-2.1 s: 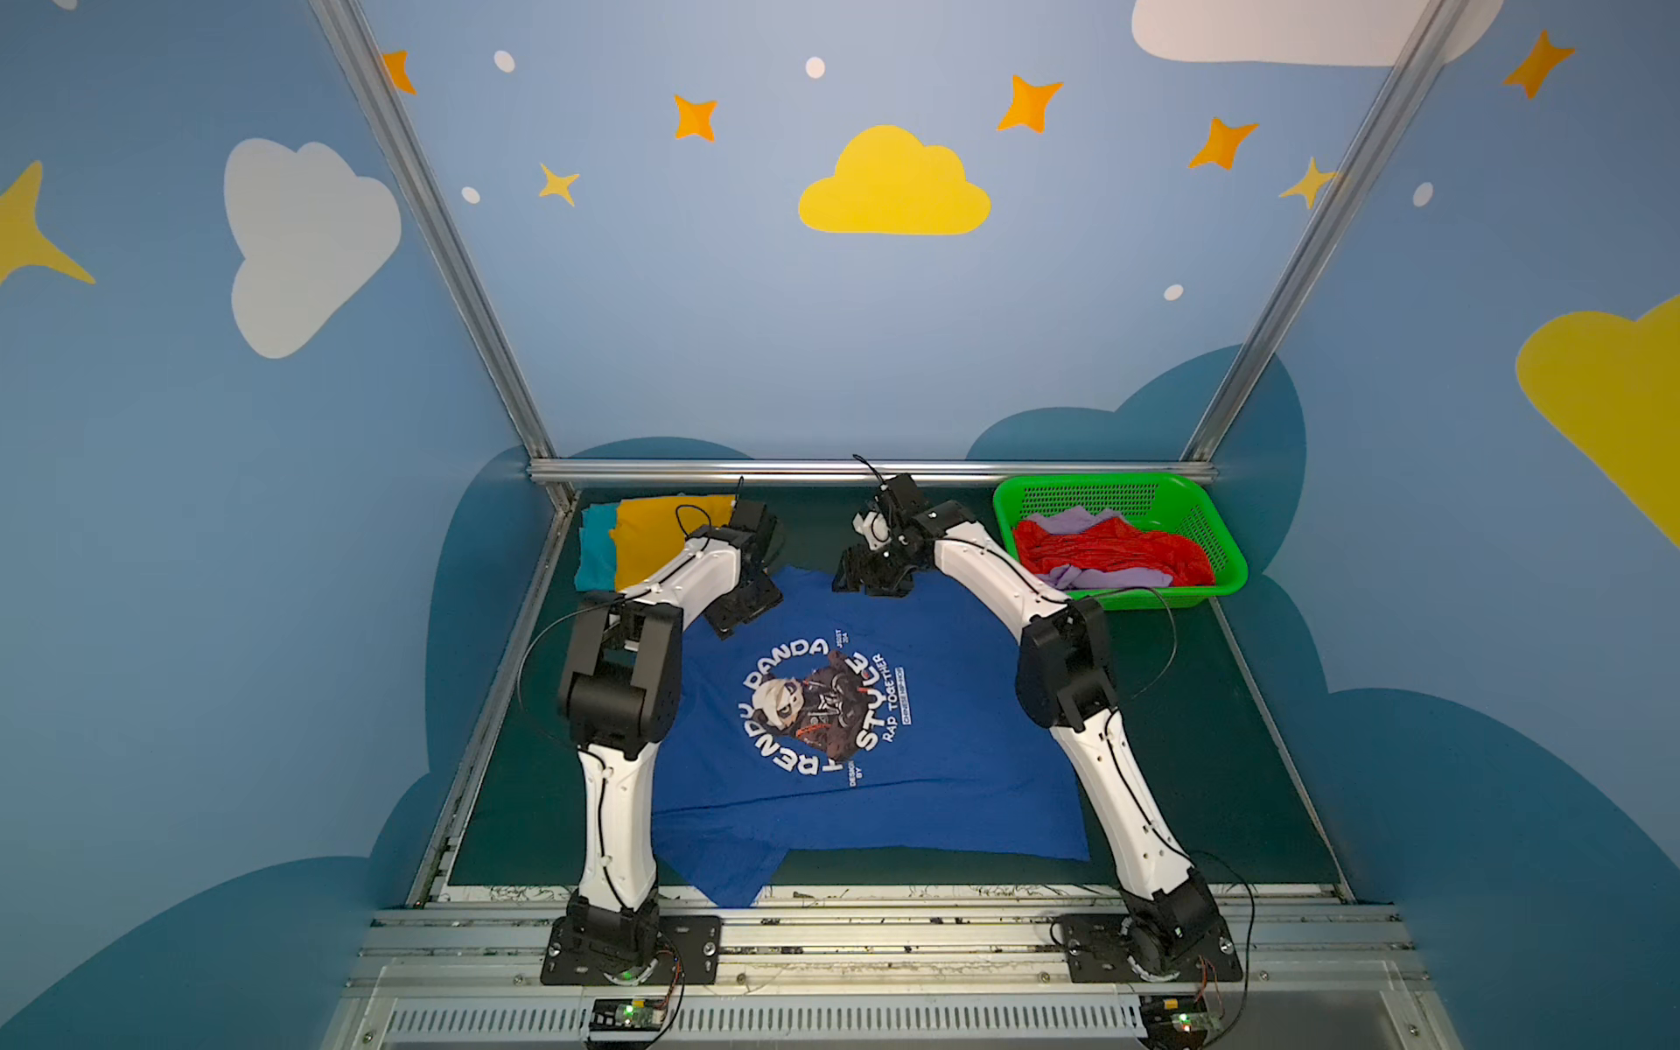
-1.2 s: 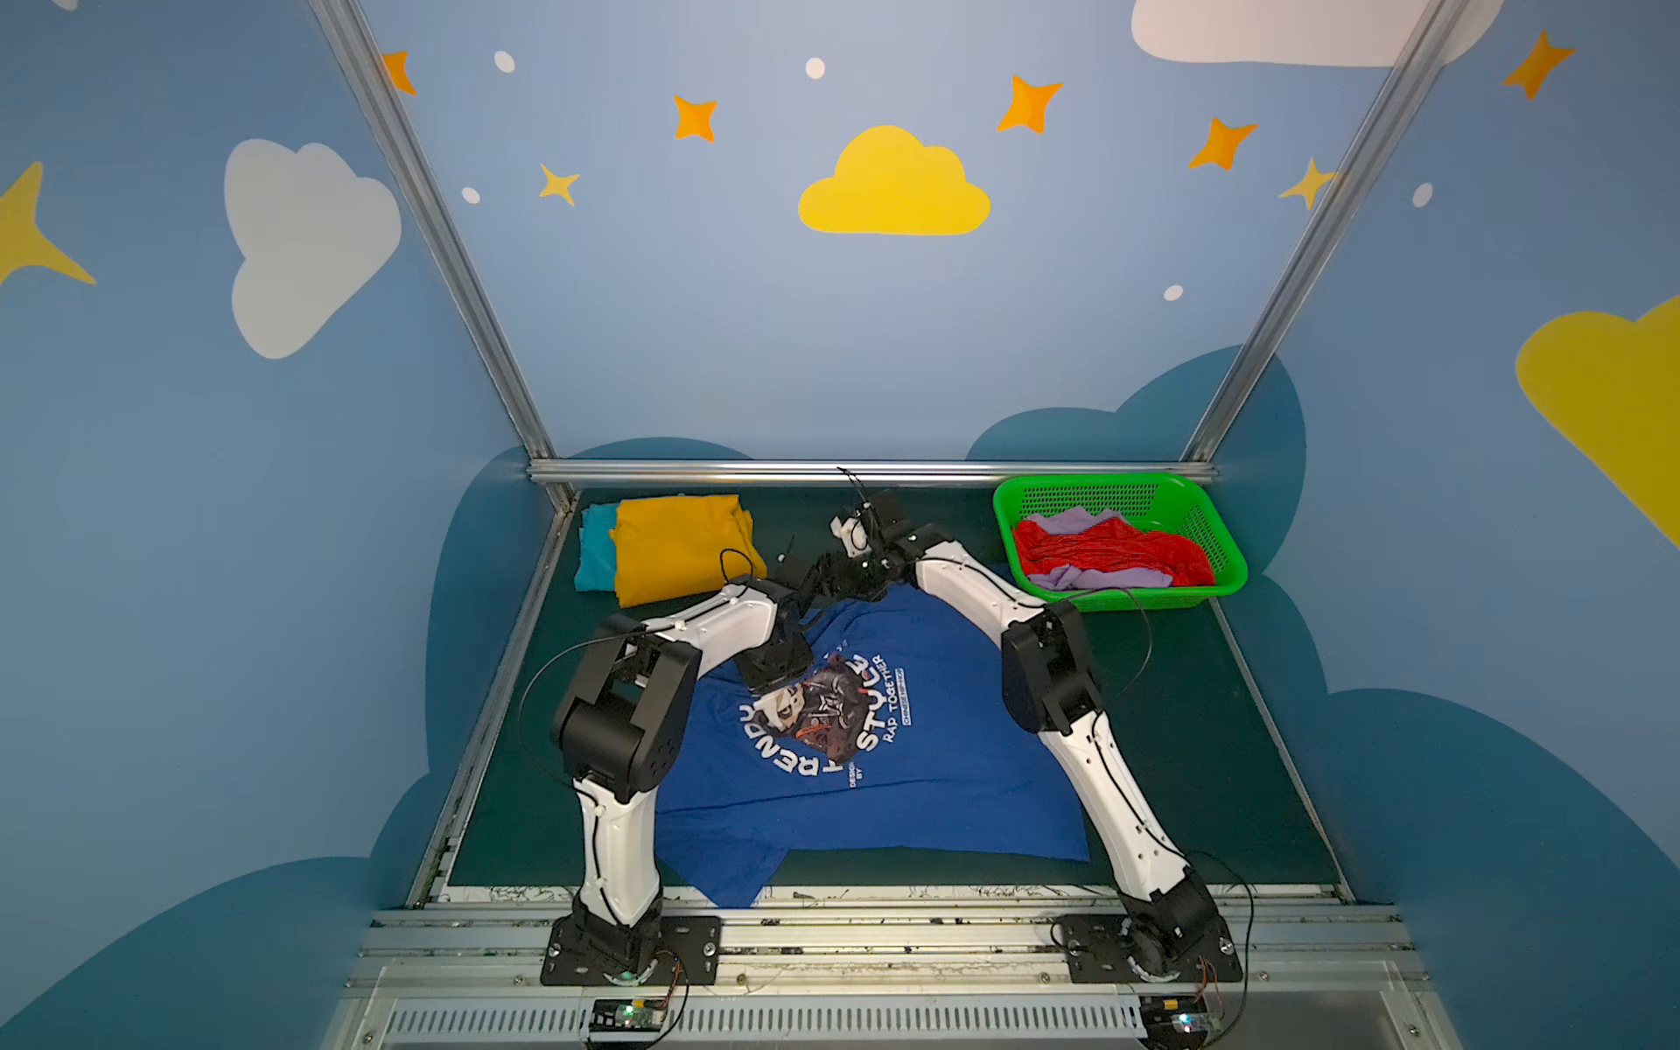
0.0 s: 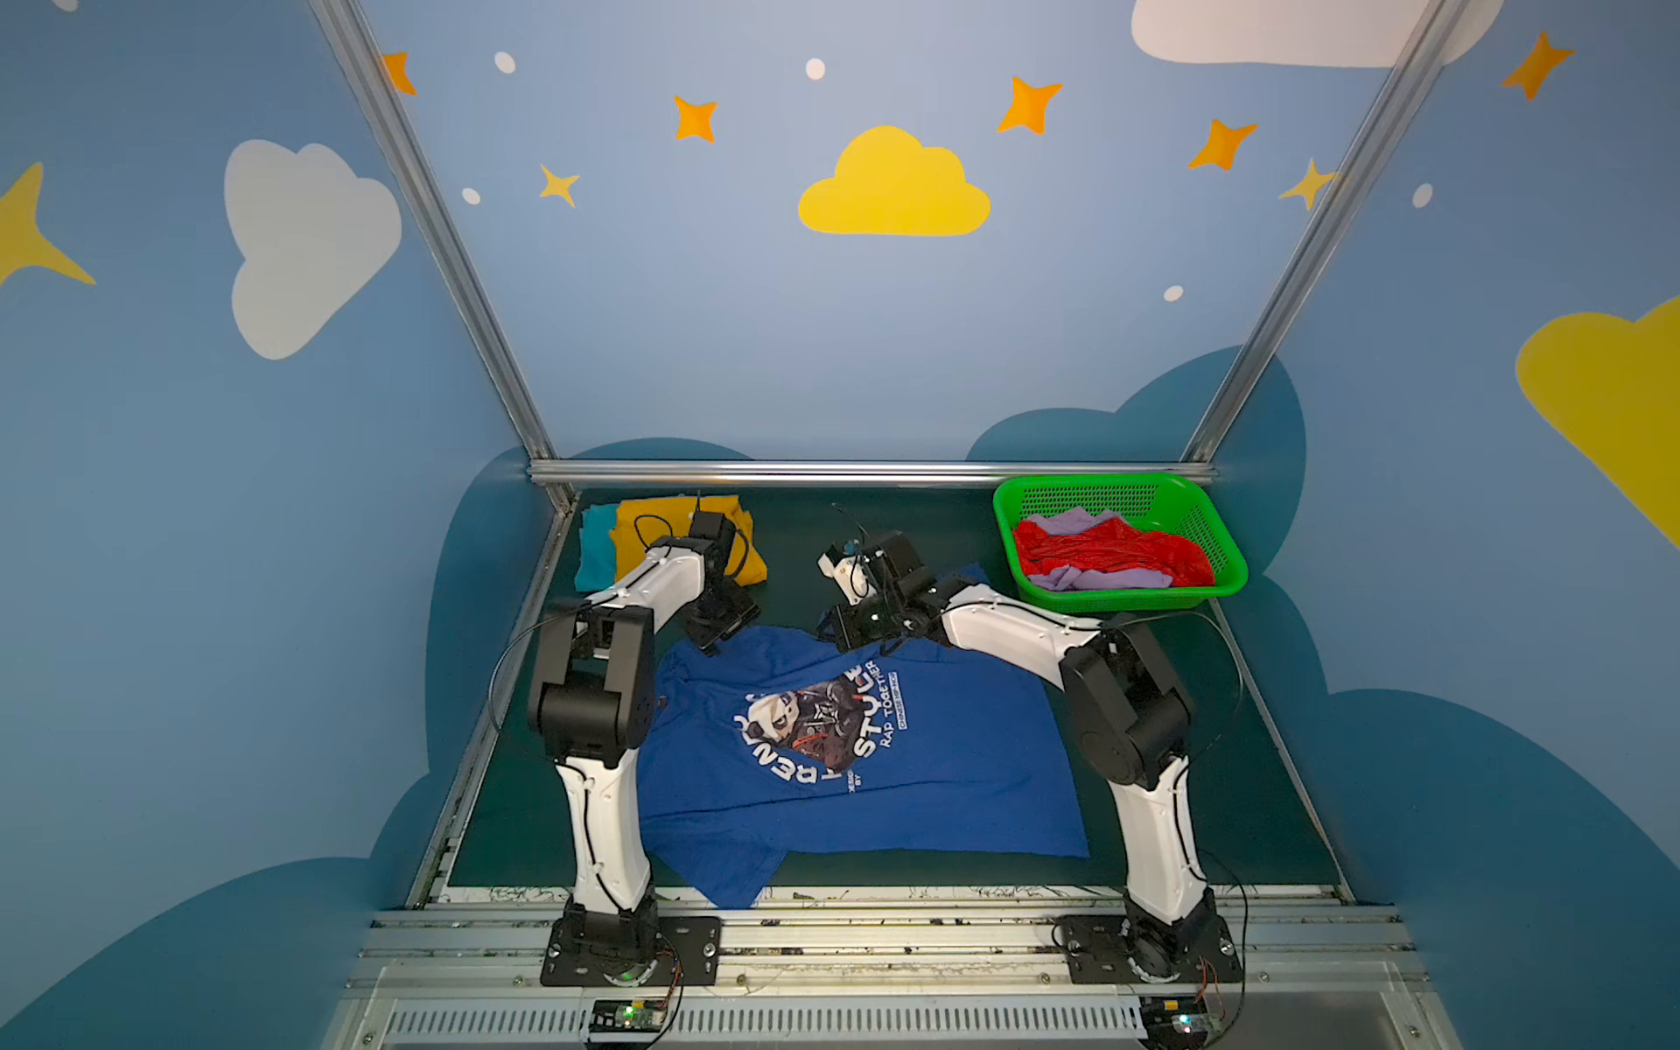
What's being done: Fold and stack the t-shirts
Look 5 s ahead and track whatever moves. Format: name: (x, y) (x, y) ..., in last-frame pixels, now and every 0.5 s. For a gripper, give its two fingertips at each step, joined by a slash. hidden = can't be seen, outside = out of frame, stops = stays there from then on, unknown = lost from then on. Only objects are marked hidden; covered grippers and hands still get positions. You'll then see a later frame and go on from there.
robot's left gripper: (718, 643)/(747, 622) (710, 647)/(710, 647) (651, 623)/(687, 597) (706, 615)/(729, 600) (699, 626)/(720, 612) (712, 636)/(746, 612) (735, 636)/(735, 635) (725, 729)/(725, 729) (713, 736)/(744, 720) (774, 682)/(817, 671) (796, 691)/(796, 691)
robot's right gripper: (818, 631)/(818, 631) (822, 630)/(823, 630) (823, 582)/(824, 582) (819, 592)/(819, 592) (824, 605)/(825, 605) (826, 609)/(827, 609) (834, 621)/(835, 621) (873, 687)/(876, 686) (880, 703)/(906, 701) (894, 681)/(921, 679) (903, 678)/(930, 677)

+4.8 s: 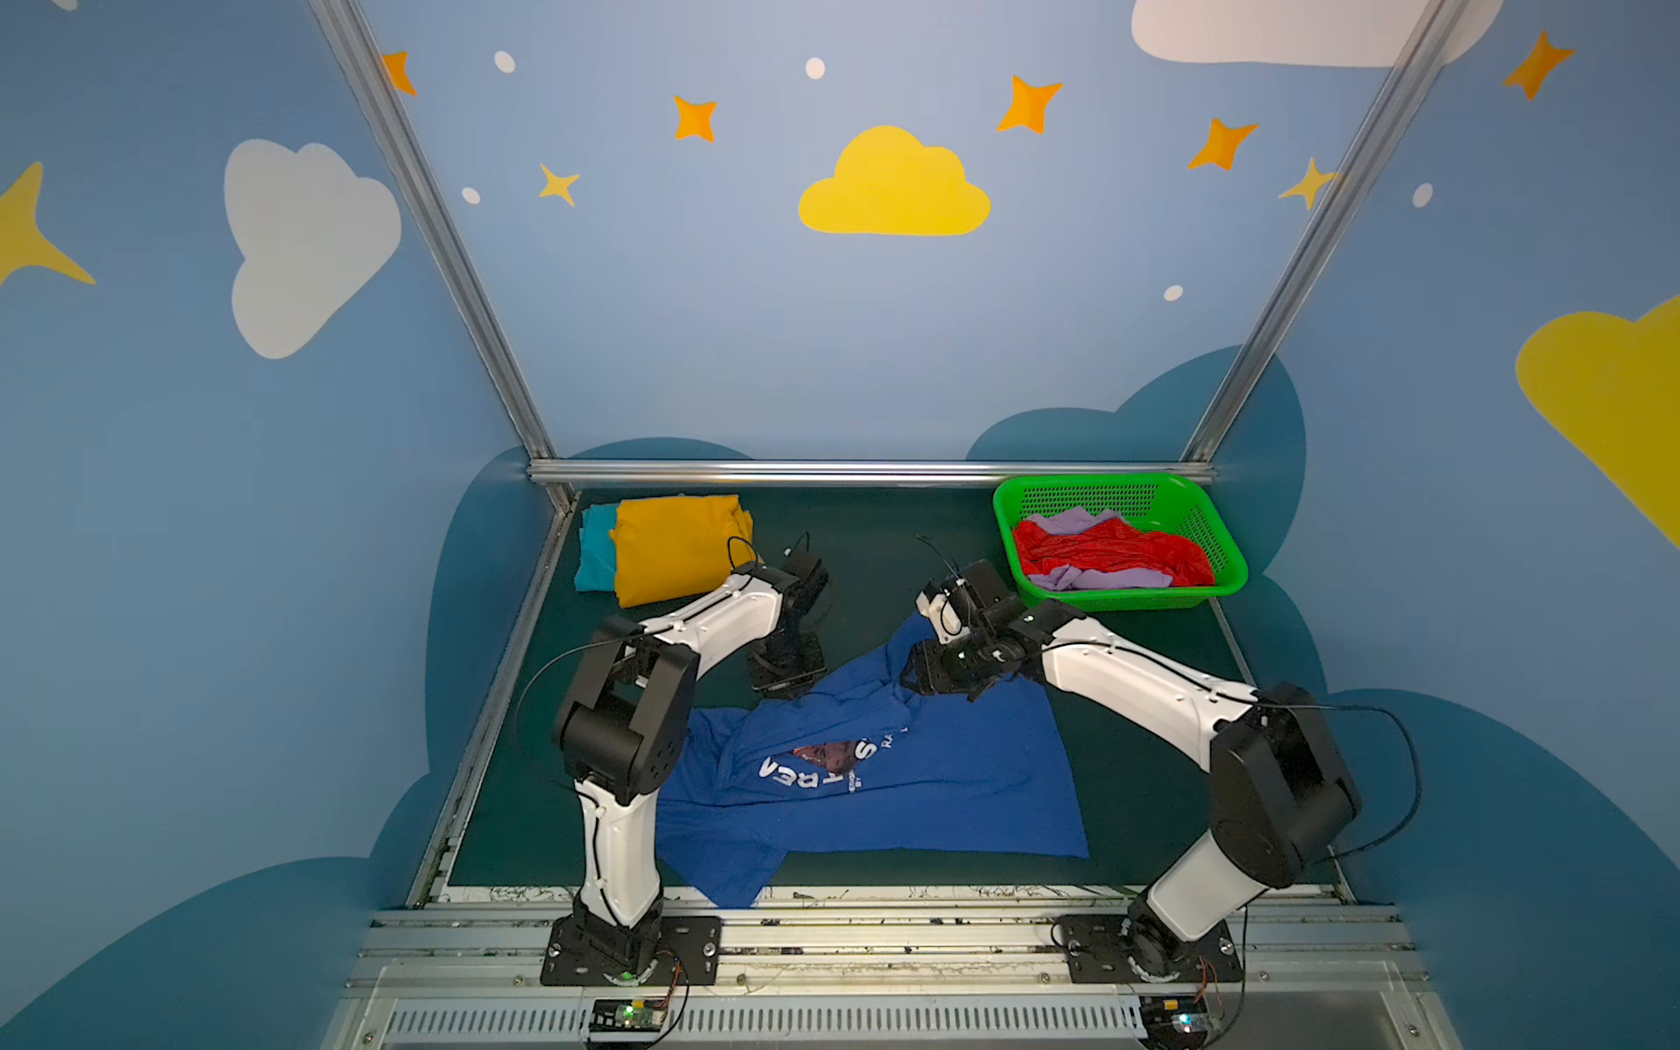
blue panda t-shirt: (866, 761) (866, 761) (866, 761) (856, 744) (855, 740) (856, 740) (856, 740) (856, 740) (854, 740) (851, 732) (850, 726)
robot's left gripper: (794, 694)/(804, 692) (785, 663)/(811, 658) (809, 712)/(817, 711) (772, 603)/(772, 603) (712, 613)/(756, 616) (673, 708)/(708, 703) (667, 877)/(722, 858) (701, 899)/(731, 887) (726, 855)/(726, 855) (691, 861)/(733, 839) (688, 901)/(736, 872)
robot's right gripper: (901, 680)/(928, 678) (908, 684)/(935, 683) (911, 681)/(938, 681) (903, 666)/(929, 666) (901, 650)/(935, 651) (961, 707)/(1002, 707) (1027, 816)/(1090, 832) (1029, 807)/(1086, 834) (1038, 826)/(1063, 835) (1038, 790)/(1039, 790) (1043, 772)/(1043, 772)

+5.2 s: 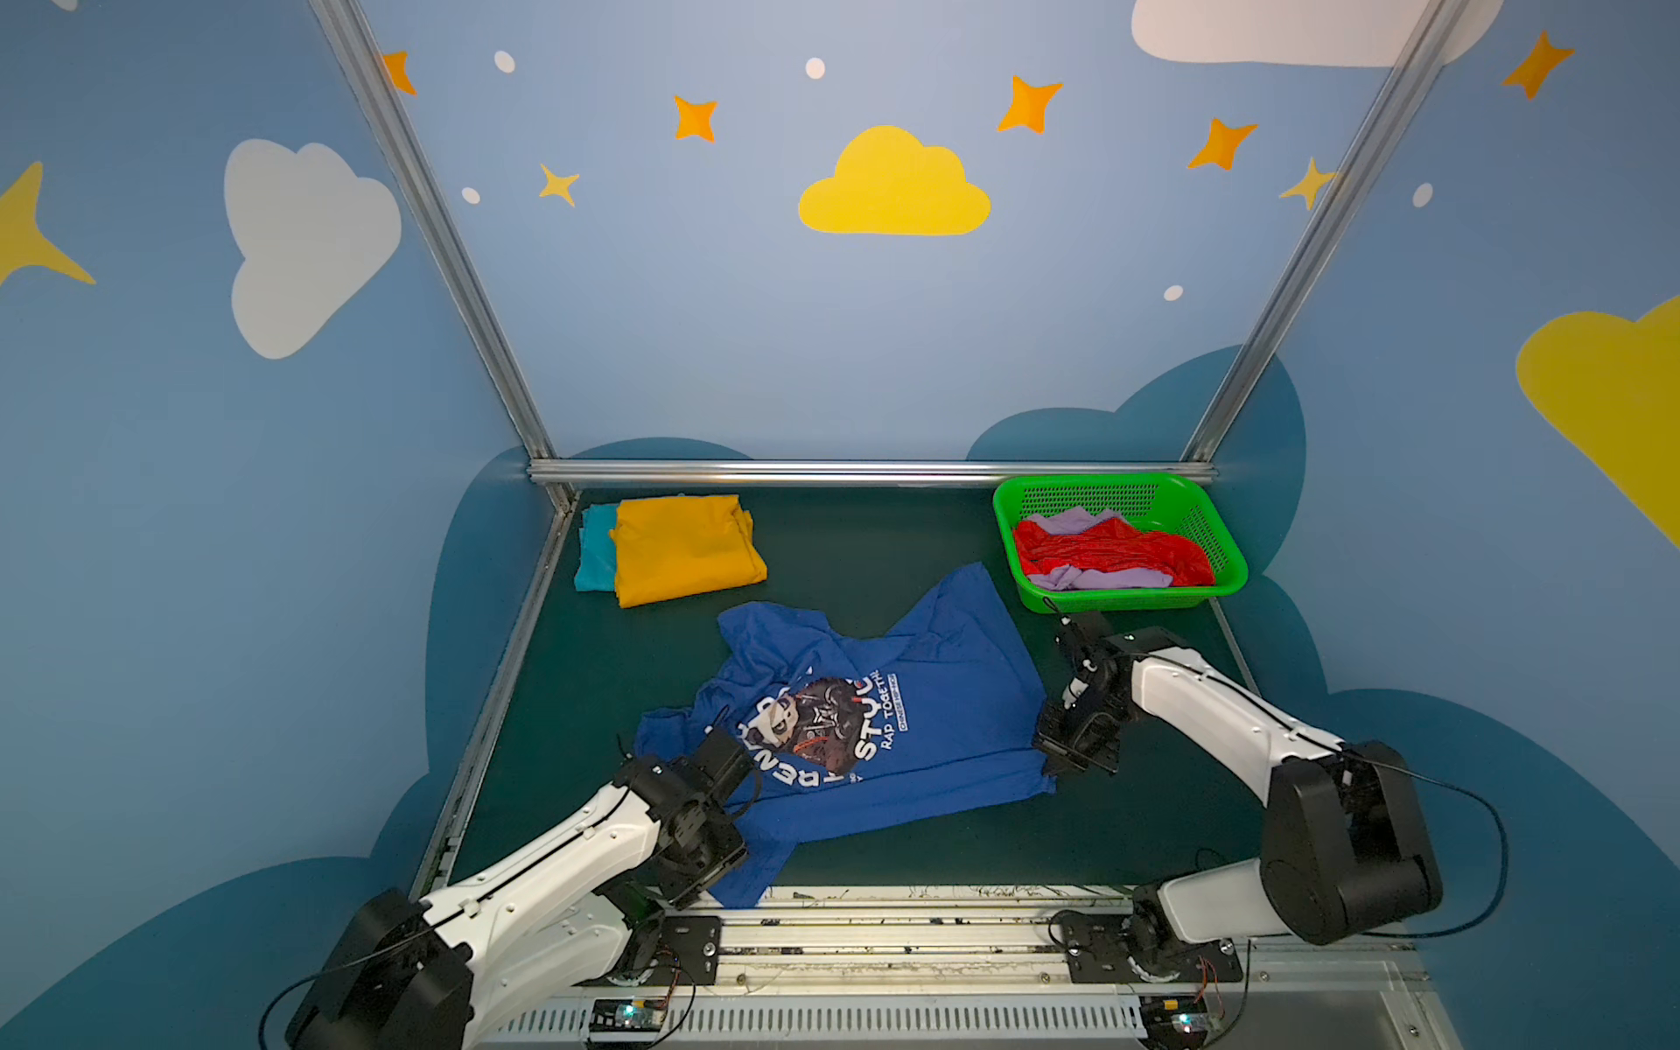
blue panda t-shirt: (850, 724) (850, 714) (833, 562) (820, 439) (826, 430) (825, 413) (812, 355) (813, 522) (814, 636) (836, 678) (840, 710)
robot's left gripper: (698, 896)/(734, 872) (724, 808)/(724, 808) (698, 448)/(698, 448) (585, 244)/(585, 243) (497, 190)/(497, 190) (603, 262)/(603, 262) (491, 149)/(491, 149) (628, 589)/(628, 589) (656, 747)/(656, 747) (633, 806)/(633, 806) (640, 843)/(640, 842)
robot's right gripper: (1044, 771)/(1045, 771) (1041, 747)/(1041, 747) (995, 449)/(995, 449) (1038, 294)/(1038, 294) (1123, 224)/(1124, 224) (1042, 296)/(1042, 296) (1134, 209)/(1134, 209) (1019, 605)/(1019, 605) (1060, 664)/(1060, 664) (1074, 766)/(1074, 766) (1082, 796)/(1082, 796)

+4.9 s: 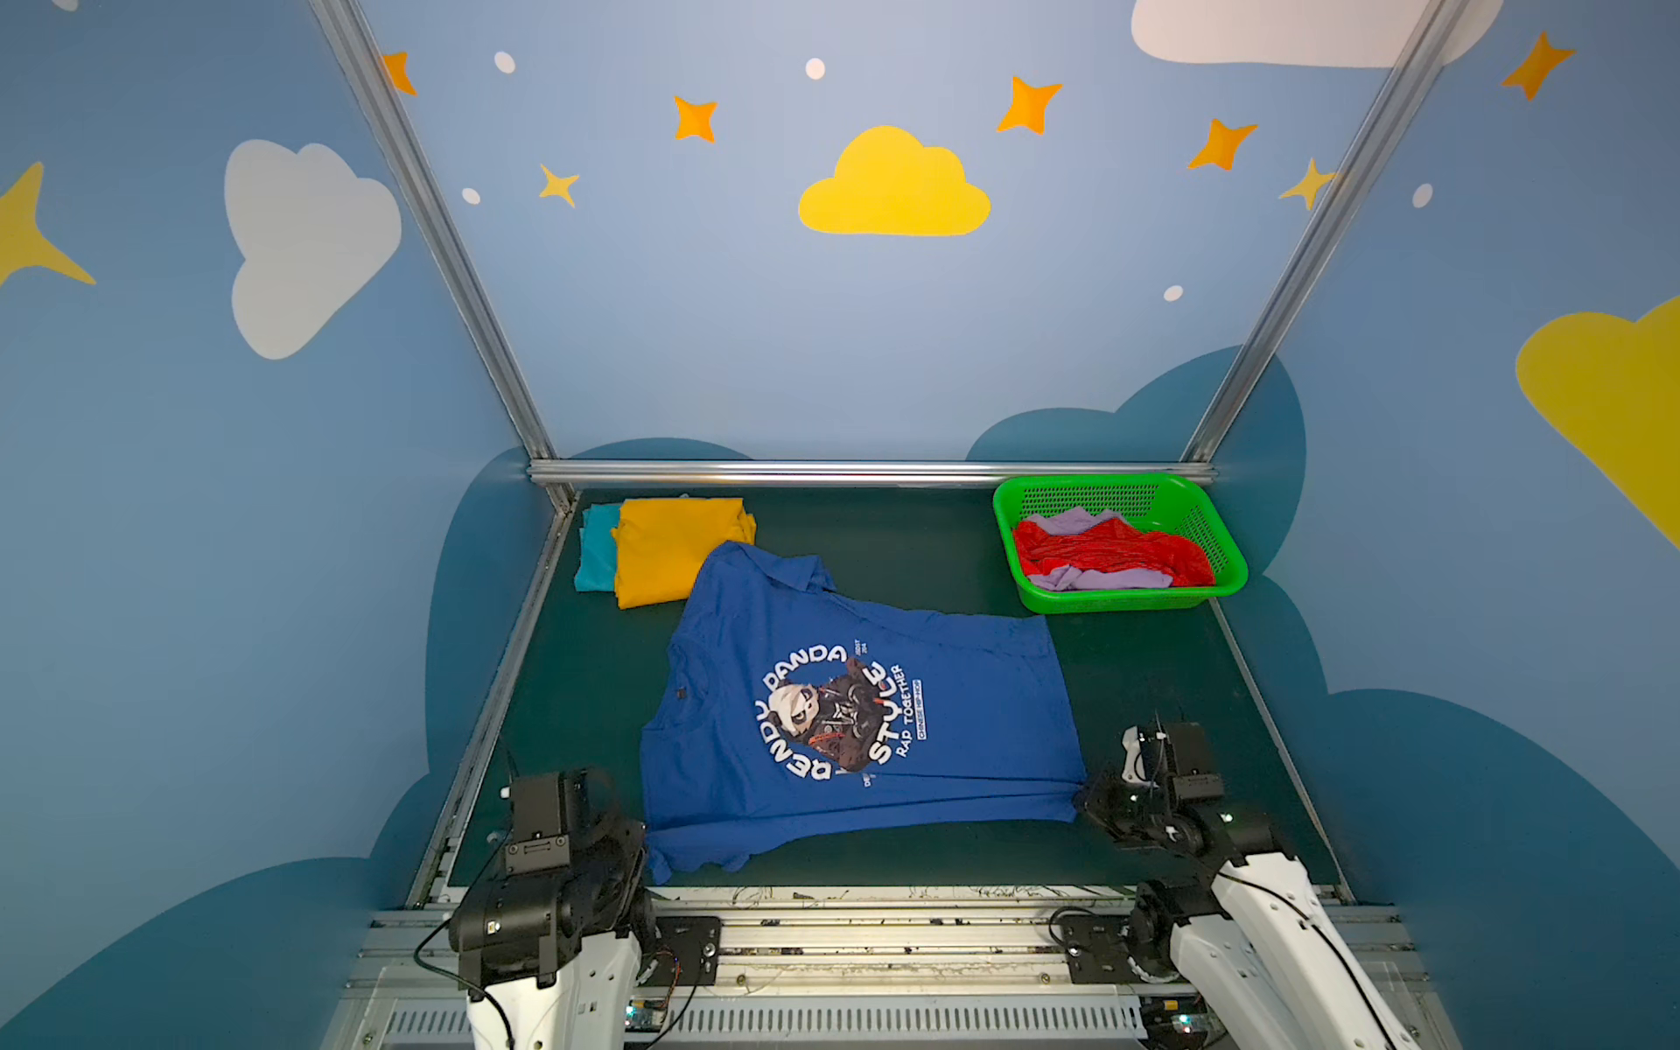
blue panda t-shirt: (840, 714) (840, 693) (842, 683) stops
robot's left gripper: (639, 842)/(639, 842) (643, 809)/(643, 809) (656, 718)/(656, 717) (654, 710)/(654, 710) (651, 722)/(651, 722) (655, 762)/(655, 762) (672, 711)/(675, 707) (673, 695)/(692, 678) (677, 785)/(716, 753) (702, 773)/(727, 750) (685, 756)/(685, 756)
robot's right gripper: (1078, 797)/(1079, 797) (1086, 763)/(1086, 763) (1076, 721)/(1076, 721) (1076, 723)/(1076, 723) (1091, 730)/(1091, 730) (1104, 763)/(1104, 763) (1085, 709)/(1085, 709) (1050, 688)/(1075, 703) (1065, 686)/(1106, 711) (1067, 744)/(1102, 766) (1080, 749)/(1081, 749)

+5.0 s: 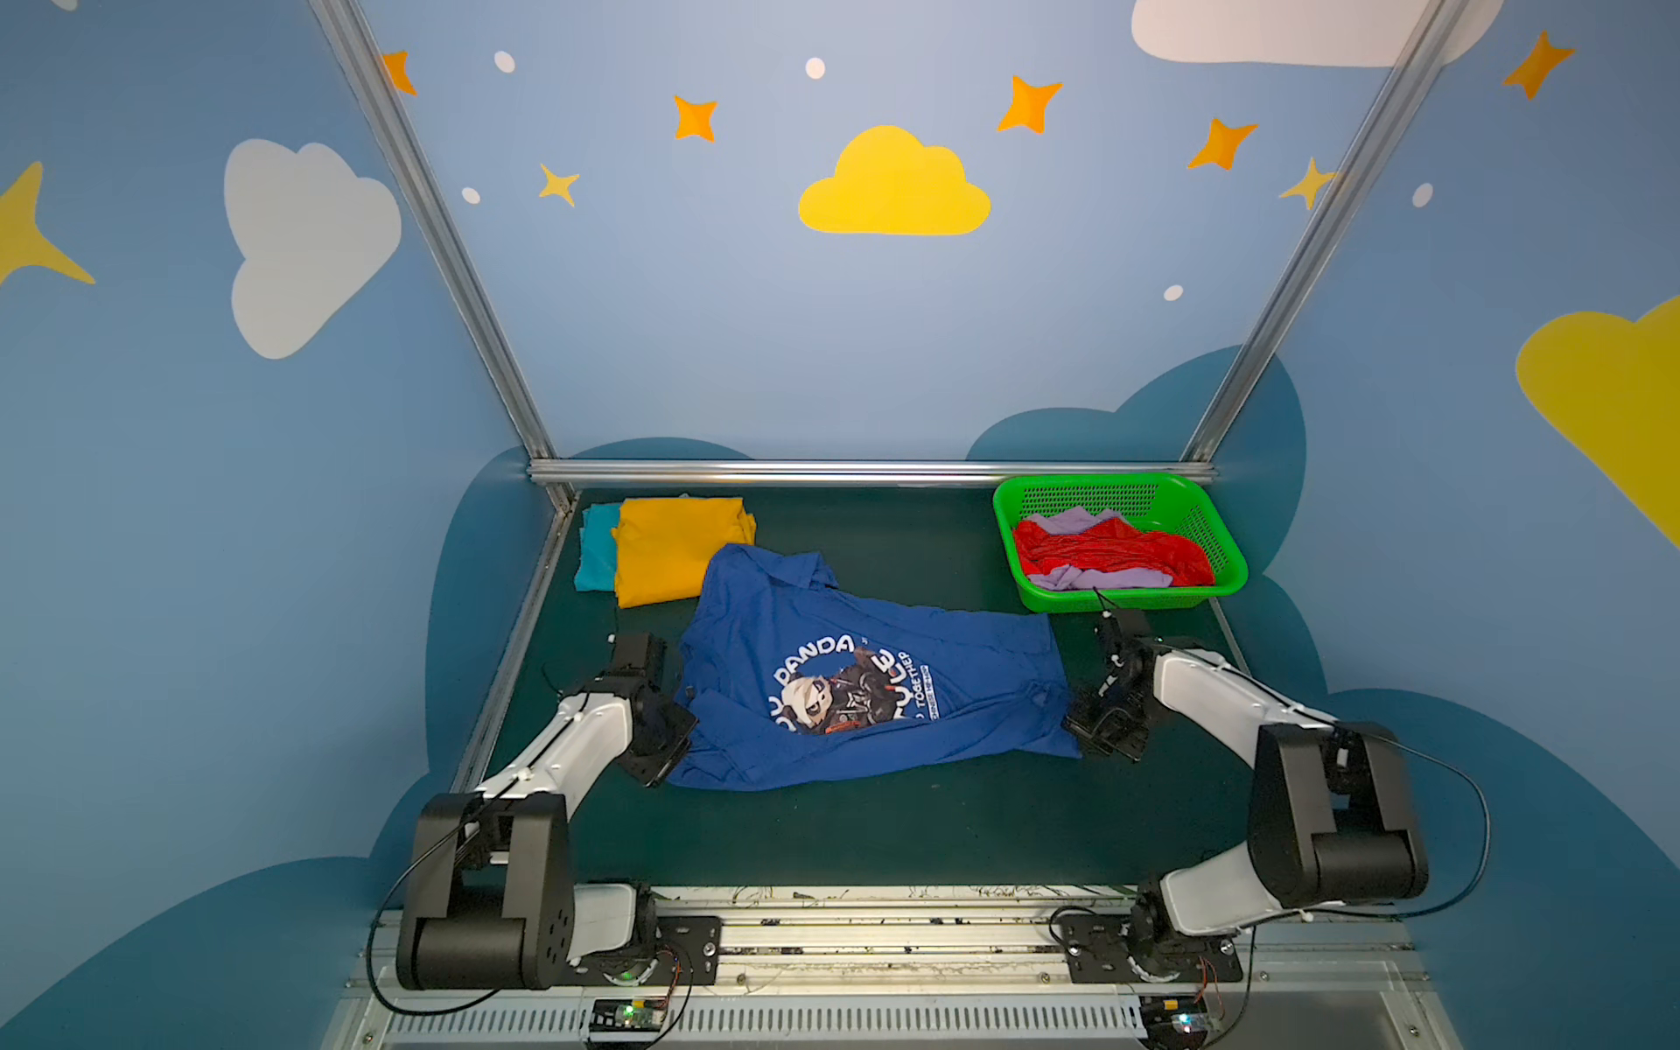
blue panda t-shirt: (843, 680) (835, 685) (835, 685) (849, 685) (859, 687) (861, 693) (862, 693) (873, 691) stops
robot's left gripper: (681, 755)/(681, 754) (665, 754)/(665, 754) (670, 757)/(670, 757) (671, 752)/(671, 752) (674, 767)/(675, 766) (671, 736)/(696, 716) (730, 780)/(756, 764) (772, 713)/(775, 711) (772, 709)/(807, 694) (688, 741)/(729, 715) (702, 747)/(722, 730)
robot's right gripper: (1082, 748)/(1082, 748) (1082, 736)/(1111, 754) (1042, 744)/(1078, 763) (1107, 725)/(1107, 725) (1106, 788)/(1115, 796) (1107, 721)/(1137, 743) (1089, 718)/(1118, 737) (1089, 719)/(1121, 739) (1076, 712)/(1104, 726) (888, 686)/(921, 676) (785, 707)/(814, 697)

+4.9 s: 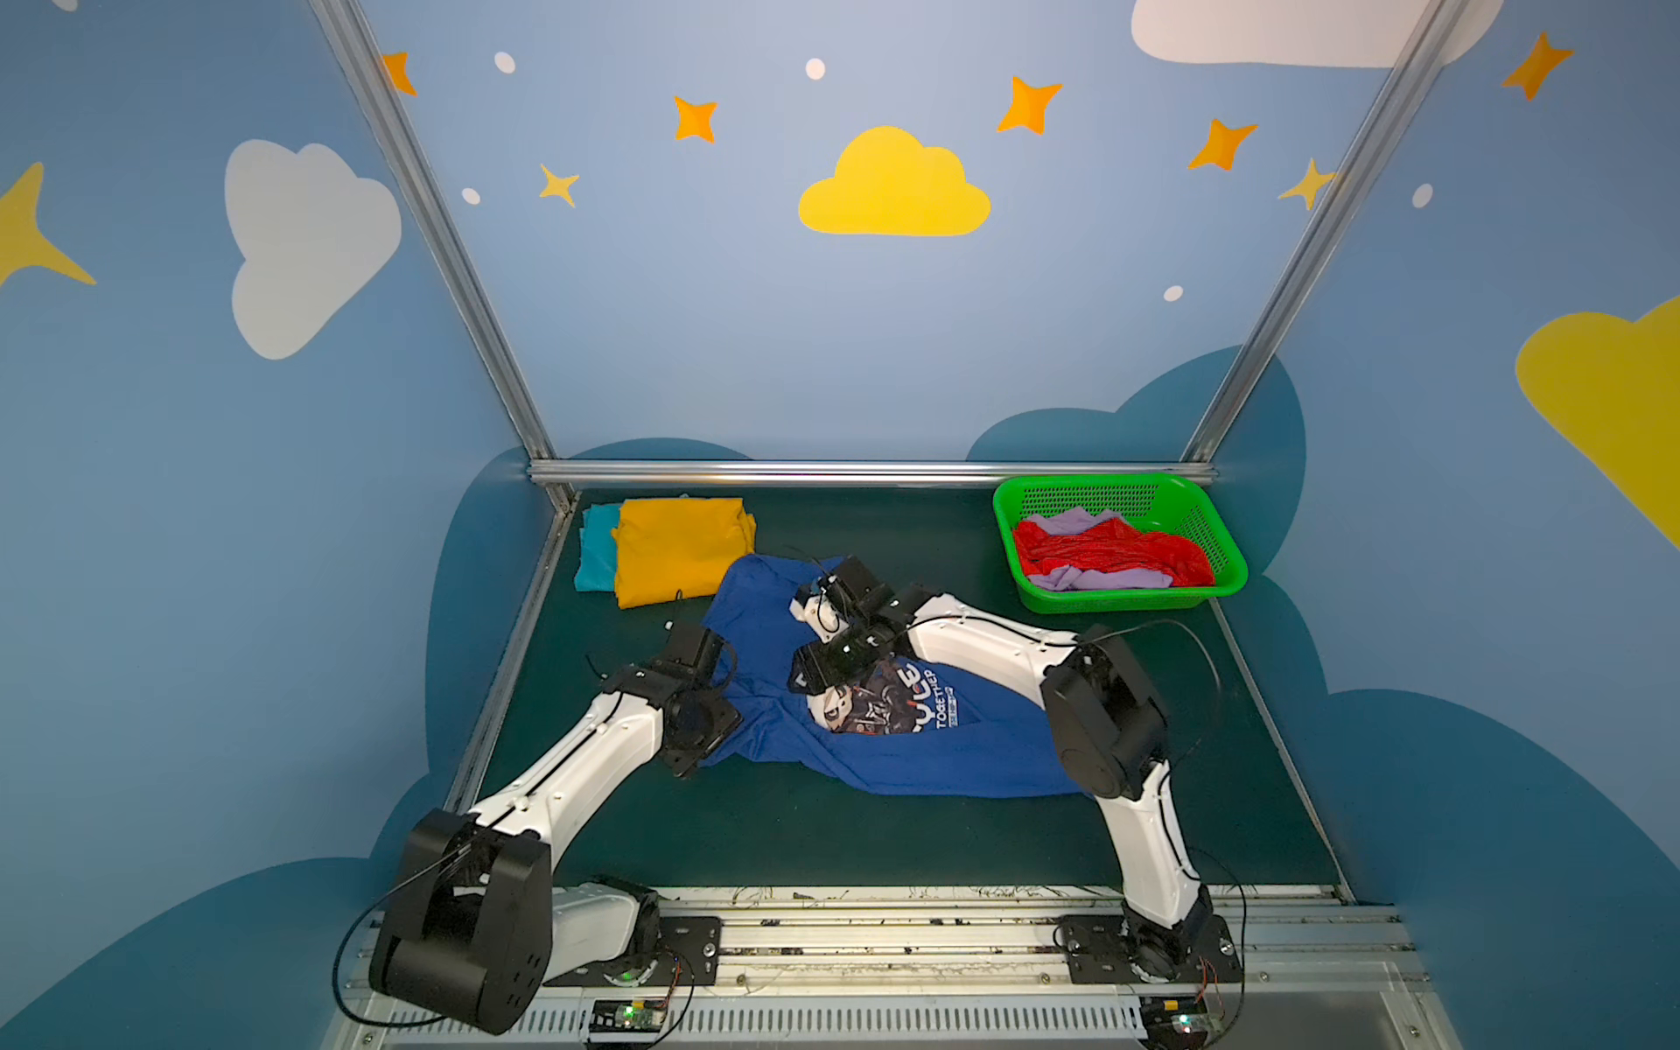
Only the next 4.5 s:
robot's left gripper: (697, 754)/(730, 725) (696, 749)/(696, 749) (663, 787)/(663, 787) (648, 802)/(676, 772) (663, 811)/(699, 778) (675, 801)/(694, 783) (687, 777)/(687, 777) (686, 781)/(719, 755) (673, 765)/(706, 740) (673, 772)/(706, 747)
robot's right gripper: (789, 686)/(818, 675) (789, 701)/(789, 701) (781, 645)/(781, 645) (815, 676)/(846, 671) (1016, 764)/(1060, 777) (1063, 792)/(1093, 810) (1119, 780)/(1123, 785) (1113, 772)/(1131, 788) (1073, 742)/(1095, 755) (1087, 735)/(1087, 735)

